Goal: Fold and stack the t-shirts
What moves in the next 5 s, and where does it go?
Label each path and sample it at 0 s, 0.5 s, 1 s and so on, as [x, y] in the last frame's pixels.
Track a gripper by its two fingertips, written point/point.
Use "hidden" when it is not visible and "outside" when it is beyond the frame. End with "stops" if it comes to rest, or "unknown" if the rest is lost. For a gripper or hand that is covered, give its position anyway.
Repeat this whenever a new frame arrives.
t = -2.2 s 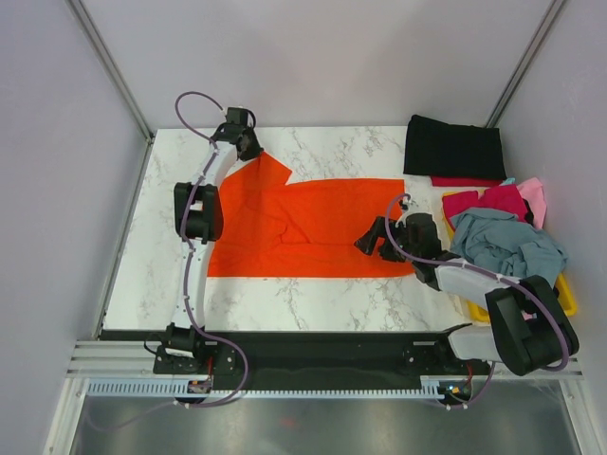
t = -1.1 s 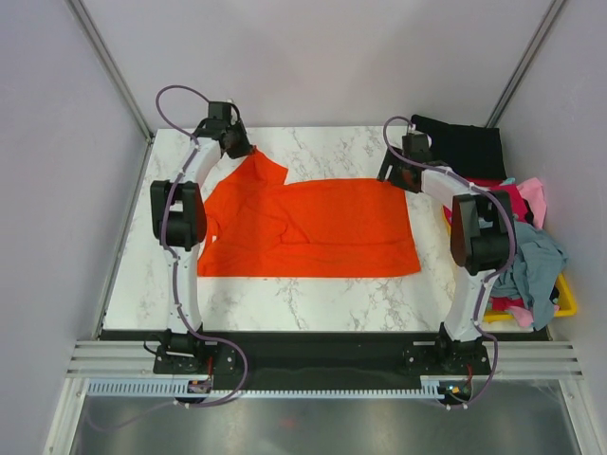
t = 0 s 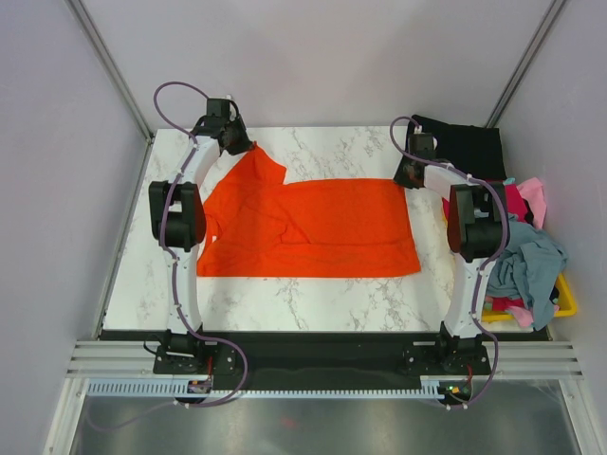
orange t-shirt: [303, 225] [302, 221] [303, 223] [308, 234] [310, 240] [309, 242] [308, 243] [308, 243] [307, 242] [294, 234] [294, 234]
robot's left gripper: [254, 148]/[254, 148] [250, 141]/[250, 141] [240, 152]/[240, 152] [229, 187]/[229, 187] [225, 217]/[225, 217] [214, 224]/[214, 224] [219, 239]/[222, 239] [218, 229]/[224, 228] [236, 226]/[236, 226] [227, 213]/[227, 213] [229, 212]/[229, 212]
robot's right gripper: [397, 182]/[398, 183] [399, 176]/[399, 176] [402, 182]/[402, 182] [405, 196]/[405, 196] [407, 212]/[407, 212] [409, 220]/[412, 220] [408, 222]/[429, 231] [366, 210]/[385, 213] [253, 209]/[267, 205] [237, 228]/[251, 223] [231, 206]/[244, 201]

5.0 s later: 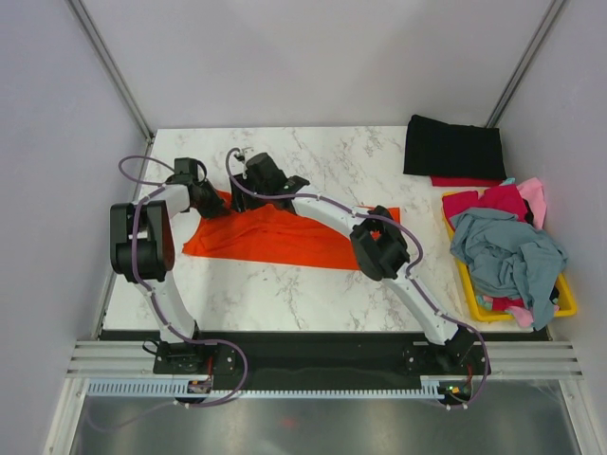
orange t-shirt: [294, 234] [294, 234] [294, 235] [294, 235] [294, 236] [294, 236] [296, 235] [297, 237] [279, 227] stops
robot's left gripper: [229, 212]/[229, 212] [230, 212]/[230, 212] [231, 213]/[231, 213] [224, 210]/[224, 210] [220, 185]/[220, 185] [206, 185]/[217, 177] [205, 213]/[215, 206] [224, 212]/[224, 212] [243, 156]/[244, 155] [239, 120]/[262, 112] [194, 139]/[215, 128]
robot's right gripper: [232, 208]/[245, 203] [238, 217]/[244, 215] [256, 235]/[259, 234] [256, 262]/[269, 252] [268, 221]/[282, 215] [338, 220]/[355, 218] [357, 216]/[373, 218] [360, 235]/[375, 238] [318, 309]/[335, 305] [294, 247]/[314, 239] [301, 196]/[320, 194]

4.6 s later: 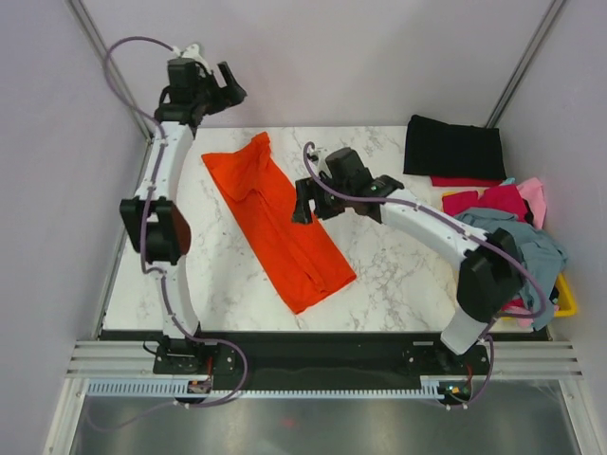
orange t-shirt: [278, 227] [278, 227] [281, 227] [277, 232] [275, 235] [275, 234] [276, 232] [278, 226] [288, 206] stops
robot's left gripper: [219, 104]/[244, 94] [205, 168]/[226, 157] [222, 175]/[239, 164] [255, 159]/[269, 150] [230, 147]/[251, 134] [209, 233]/[233, 218] [226, 256]/[250, 245] [235, 257]/[259, 249] [231, 263]/[256, 253] [224, 277]/[245, 266] [241, 279]/[243, 278]
robot's right gripper: [293, 220]/[314, 213] [300, 199]/[317, 198] [309, 227]/[313, 227] [295, 277]/[297, 277] [297, 268]/[315, 267] [311, 224]/[331, 226] [289, 180]/[304, 185] [283, 159]/[295, 167] [293, 147]/[305, 152] [309, 175]/[327, 177] [316, 273]/[339, 276]

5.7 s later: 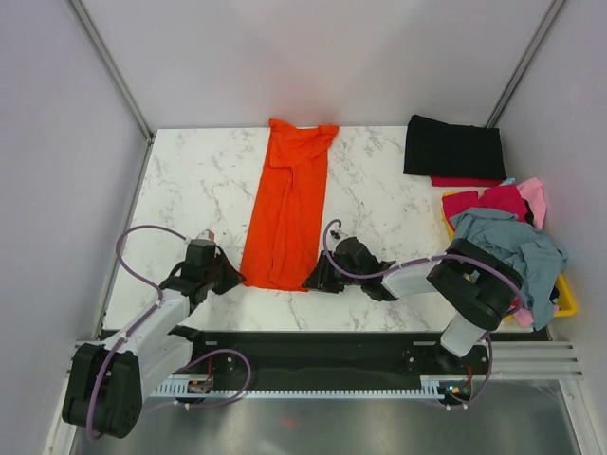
orange t-shirt: [288, 206] [294, 214] [298, 210] [299, 197] [299, 192] [299, 189] [299, 189] [299, 189] [299, 188] [296, 187] [291, 185]
robot's left gripper: [243, 278]/[243, 278] [251, 283]/[251, 283] [259, 269]/[259, 269] [268, 227]/[268, 227] [267, 203]/[267, 203] [269, 185]/[269, 185] [272, 183]/[274, 183] [246, 165]/[254, 161] [282, 204]/[288, 202] [281, 229]/[286, 226] [267, 225]/[281, 218]
robot's right gripper: [303, 287]/[308, 288] [320, 296]/[320, 296] [334, 292]/[334, 292] [329, 238]/[329, 238] [326, 204]/[326, 204] [326, 195]/[326, 195] [321, 192]/[331, 193] [337, 165]/[352, 168] [303, 200]/[310, 201] [296, 190]/[302, 194] [314, 152]/[318, 163]

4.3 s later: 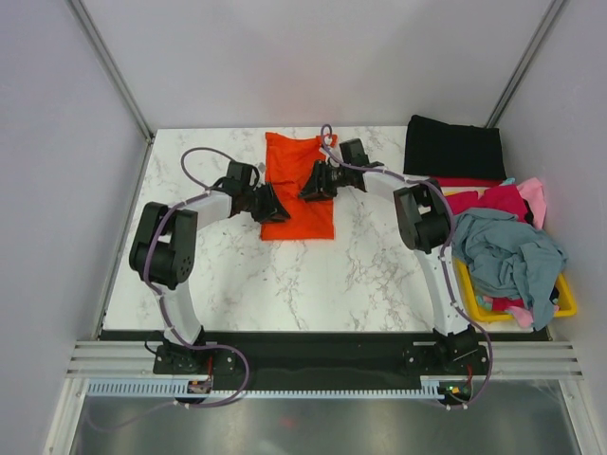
orange t-shirt: [299, 188] [292, 185] [290, 185] [290, 185] [290, 185] [290, 186] [296, 200] [298, 218] [294, 219] [291, 213] [290, 213]
robot's left gripper: [285, 219]/[289, 217] [275, 230]/[280, 227] [257, 208]/[273, 201] [242, 238]/[256, 231] [243, 238]/[257, 230] [253, 232]/[257, 230] [259, 239]/[259, 239] [259, 255]/[259, 255] [256, 235]/[256, 235] [253, 198]/[253, 198] [245, 169]/[265, 155]
robot's right gripper: [299, 197]/[306, 200] [302, 177]/[308, 184] [320, 162]/[331, 171] [317, 236]/[335, 242] [313, 234]/[319, 235] [314, 234]/[314, 234] [324, 243]/[324, 243] [339, 261]/[339, 261] [335, 228]/[335, 228] [326, 190]/[327, 190] [322, 181]/[347, 185]

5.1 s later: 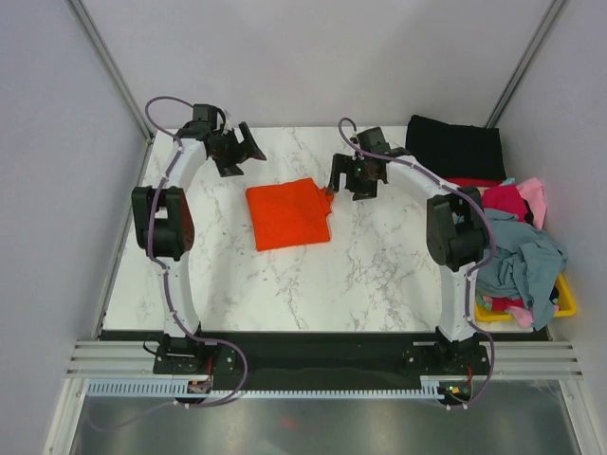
orange t-shirt: [289, 214] [289, 214] [290, 215] [292, 214] [298, 212] [305, 217] [309, 221] [311, 222] [310, 222] [304, 218] [314, 200]
robot's left gripper: [244, 172]/[264, 159] [237, 203]/[257, 191] [247, 198]/[257, 191] [251, 195]/[257, 191] [258, 186]/[260, 185] [266, 176]/[275, 170] [277, 180]/[286, 175] [286, 199]/[298, 195] [265, 180]/[278, 178] [242, 206]/[256, 206] [241, 214]/[254, 214]
robot's right gripper: [327, 194]/[352, 198] [306, 167]/[326, 170] [303, 179]/[312, 180] [310, 183]/[311, 183] [317, 171]/[317, 171] [341, 193]/[341, 193] [354, 217]/[355, 217] [354, 217]/[380, 221] [338, 232]/[359, 242] [331, 230]/[334, 232] [330, 198]/[330, 198]

